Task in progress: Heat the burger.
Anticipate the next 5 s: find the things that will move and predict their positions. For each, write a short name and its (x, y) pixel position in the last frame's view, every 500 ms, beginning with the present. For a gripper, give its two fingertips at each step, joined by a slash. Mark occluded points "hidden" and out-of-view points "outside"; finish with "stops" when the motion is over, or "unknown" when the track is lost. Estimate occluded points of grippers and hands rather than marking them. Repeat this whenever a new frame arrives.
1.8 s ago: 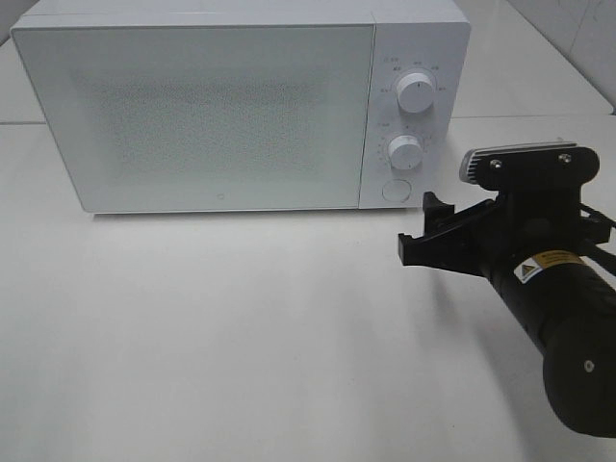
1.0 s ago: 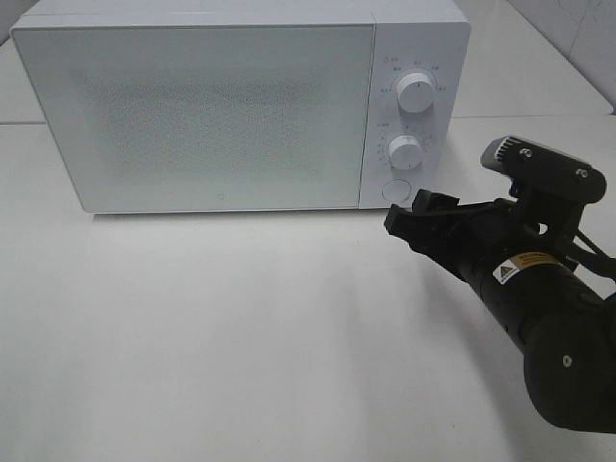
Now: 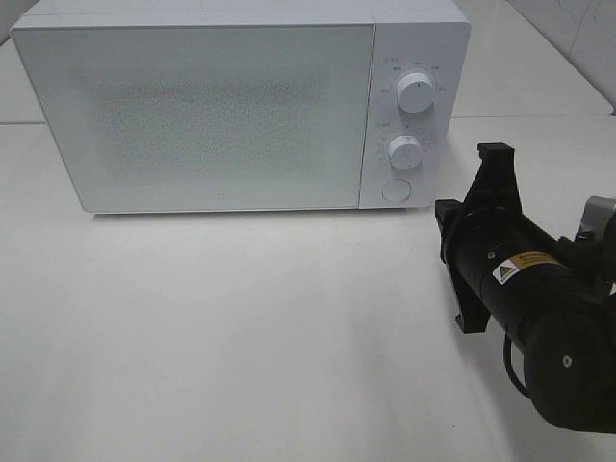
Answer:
white microwave door: (206, 118) (206, 118) (206, 118) (206, 118) (206, 118) (206, 118) (206, 118) (206, 118) (206, 118) (206, 119) (179, 155)
right gripper: (439, 202)/(439, 210) (426, 213)/(426, 220) (395, 208)/(395, 215) (387, 191)/(387, 197) (388, 188)/(388, 194) (388, 186)/(388, 193) stops

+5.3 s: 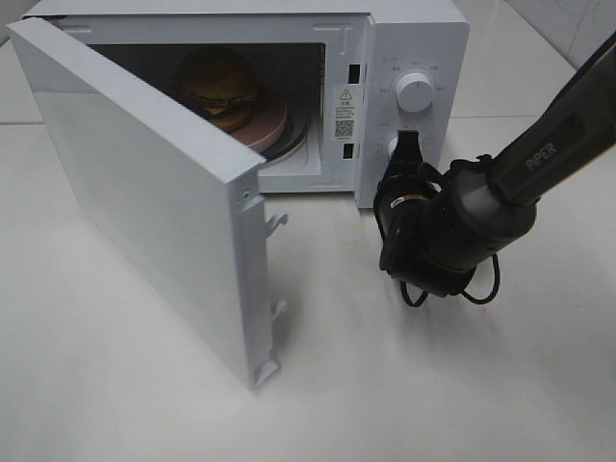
white microwave door: (152, 191) (77, 226) (65, 233) (54, 241) stops
right gripper: (389, 183)/(389, 190) (387, 182)/(387, 189) (388, 195)/(389, 201) (389, 208)/(392, 214) (402, 218)/(407, 222) (415, 227)/(423, 231) (423, 228)/(430, 234) (420, 215)/(424, 228) (395, 196)/(403, 226) (361, 177)/(374, 230) (326, 160)/(340, 216)

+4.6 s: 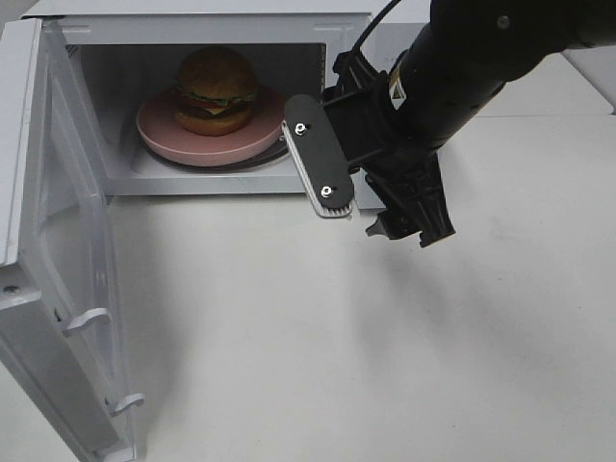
right gripper: (354, 173)/(369, 231) (319, 157)/(333, 212) (284, 141)/(297, 192) (257, 139)/(268, 187) (231, 141)/(240, 186) (223, 138)/(230, 179) (221, 136)/(228, 175) (217, 146)/(221, 170) (214, 154)/(217, 166) (214, 157)/(216, 166) (220, 164)/(222, 172)

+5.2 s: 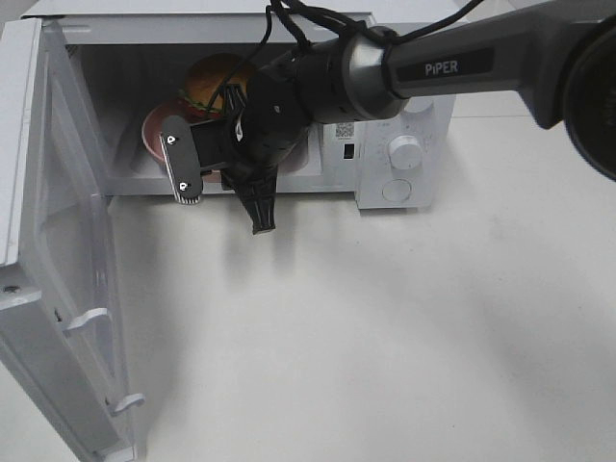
pink plate: (220, 134) (227, 141) (244, 157) (262, 173) (289, 186) (322, 197) (378, 222) (445, 255) (534, 252) (604, 236) (614, 231)
burger: (224, 99) (232, 102) (247, 116) (262, 131) (287, 140) (319, 145) (372, 167) (436, 201) (535, 202) (608, 193) hidden
right gripper: (223, 167)/(225, 175) (242, 174)/(244, 184) (270, 189)/(273, 199) (298, 204)/(301, 214) (337, 217)/(340, 228) (385, 229)/(388, 242) (452, 256)/(455, 269) (531, 290)/(534, 304) (614, 288)/(614, 302) (614, 264)/(614, 278) (614, 255)/(614, 269)

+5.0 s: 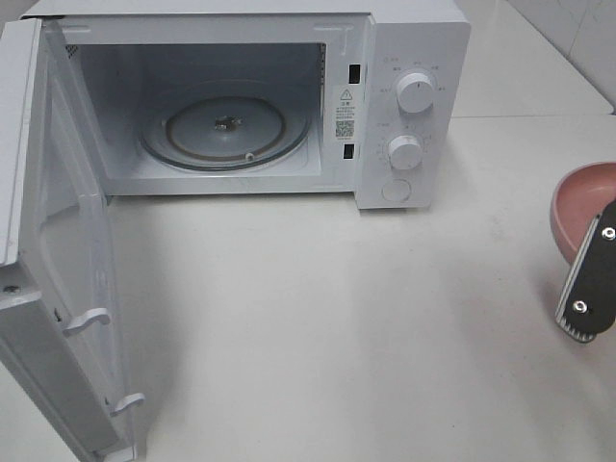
pink plate: (614, 231) hidden (614, 274) hidden hidden hidden (614, 322) stops
right gripper: (614, 255)/(614, 269) (614, 294)/(614, 307) (614, 305)/(614, 318) (614, 308)/(614, 323) (614, 297)/(614, 327) (614, 276)/(614, 327) (614, 264)/(614, 317) outside outside outside outside

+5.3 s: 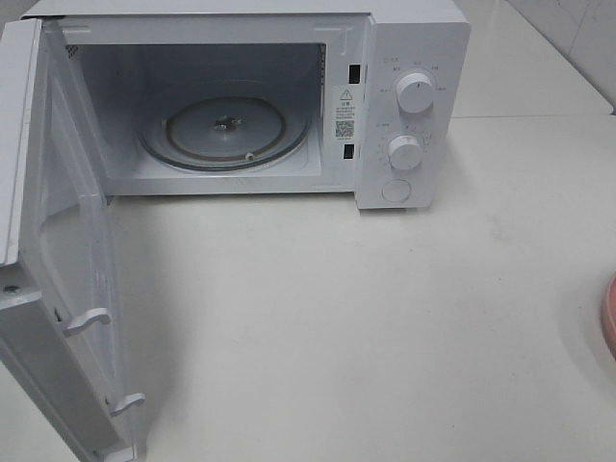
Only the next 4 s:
white microwave door: (54, 241) (54, 241) (54, 241) (54, 241) (54, 241) (54, 241) (56, 240) (61, 238) (126, 206)

